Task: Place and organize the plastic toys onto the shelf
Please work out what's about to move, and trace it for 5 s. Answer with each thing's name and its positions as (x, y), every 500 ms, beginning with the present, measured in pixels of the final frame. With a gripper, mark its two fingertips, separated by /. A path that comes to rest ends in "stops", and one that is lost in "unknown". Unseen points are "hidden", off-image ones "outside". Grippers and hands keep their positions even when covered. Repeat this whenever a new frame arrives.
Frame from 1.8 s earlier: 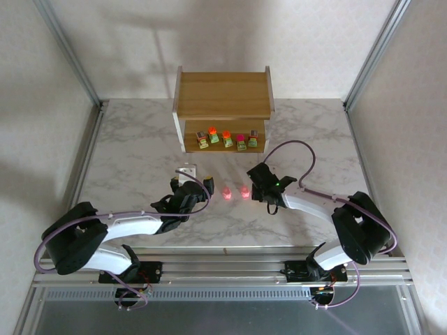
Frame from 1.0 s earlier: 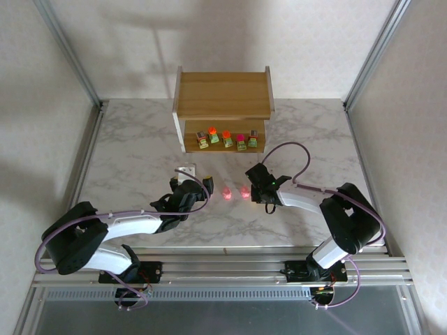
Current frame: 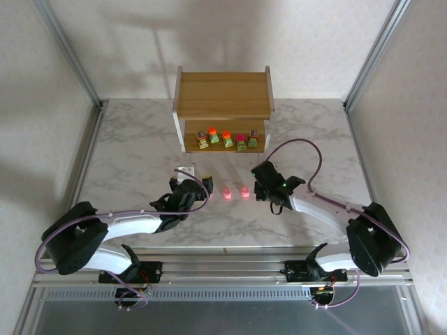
robot's right gripper: (262, 190)/(266, 190) (259, 182)/(263, 181) (253, 157)/(258, 156) (243, 116)/(249, 115) (252, 102)/(257, 101) (257, 101)/(262, 100) (256, 102)/(262, 101) (257, 102)/(264, 101) (255, 102)/(265, 101) (254, 102)/(265, 101) (253, 99)/(267, 97)

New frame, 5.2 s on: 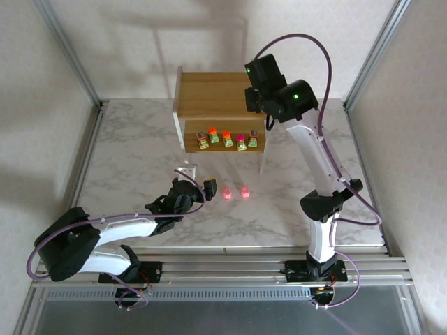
robot's left gripper: (190, 177)/(211, 179) (189, 177)/(210, 178) (184, 178)/(206, 178) (179, 179)/(200, 178) (177, 179)/(198, 177) (178, 180)/(198, 178) stops
robot's right gripper: (254, 98)/(268, 96) (246, 119)/(260, 116) (240, 164)/(251, 161) (237, 185)/(249, 183) (237, 190)/(250, 189) (239, 192)/(252, 192) (240, 192)/(252, 191) (241, 192)/(250, 192) (241, 193)/(249, 193) (243, 189)/(249, 189) (236, 179)/(244, 178)

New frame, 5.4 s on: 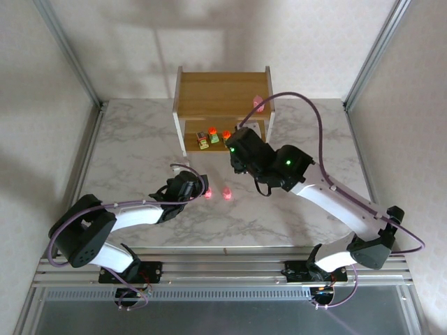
robot's right gripper: (238, 154)/(245, 152) (229, 119)/(238, 117) (237, 103)/(246, 102) (241, 104)/(249, 103) (240, 105)/(248, 104) (238, 105)/(249, 103) (236, 105)/(249, 103) (235, 104)/(250, 102) (239, 97)/(255, 95) (251, 106)/(268, 104) (263, 135)/(279, 132)

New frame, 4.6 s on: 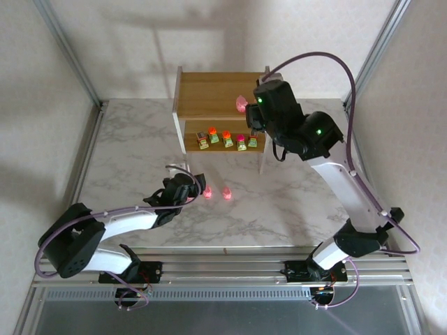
robot's left gripper: (178, 177)/(199, 175) (177, 178)/(198, 176) (173, 183)/(195, 181) (177, 188)/(198, 186) (178, 191)/(196, 188) (178, 193)/(196, 190) (179, 194)/(194, 192) (181, 193)/(194, 191) (182, 193)/(193, 192) (183, 194)/(191, 193) (184, 190)/(192, 190)
robot's right gripper: (253, 110)/(269, 108) (265, 142)/(281, 140) (266, 176)/(279, 173) (268, 192)/(281, 191) (268, 197)/(280, 196) stops

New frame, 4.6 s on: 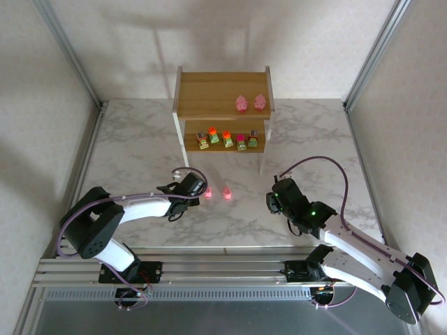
robot's left gripper: (183, 194)/(191, 193) (187, 186)/(194, 185) (197, 168)/(204, 168) (209, 133)/(216, 132) (223, 102)/(232, 101) (215, 97)/(224, 96) (221, 100)/(229, 99) (223, 102)/(232, 101) (222, 102)/(234, 101) (221, 101)/(235, 100) (218, 97)/(232, 96)

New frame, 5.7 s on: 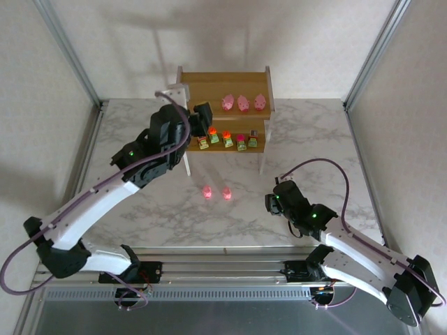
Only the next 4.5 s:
robot's left gripper: (187, 106)/(205, 104) (167, 137)/(187, 136) (168, 164)/(187, 163) (169, 178)/(187, 177) (175, 182)/(193, 181) stops
robot's right gripper: (270, 198)/(281, 197) (264, 196)/(276, 195) (247, 197)/(260, 196) (229, 195)/(242, 194) (219, 196)/(233, 194) (220, 195)/(233, 193) (221, 195)/(233, 193) (221, 195)/(233, 194) (220, 195)/(230, 193) (224, 193)/(229, 192)

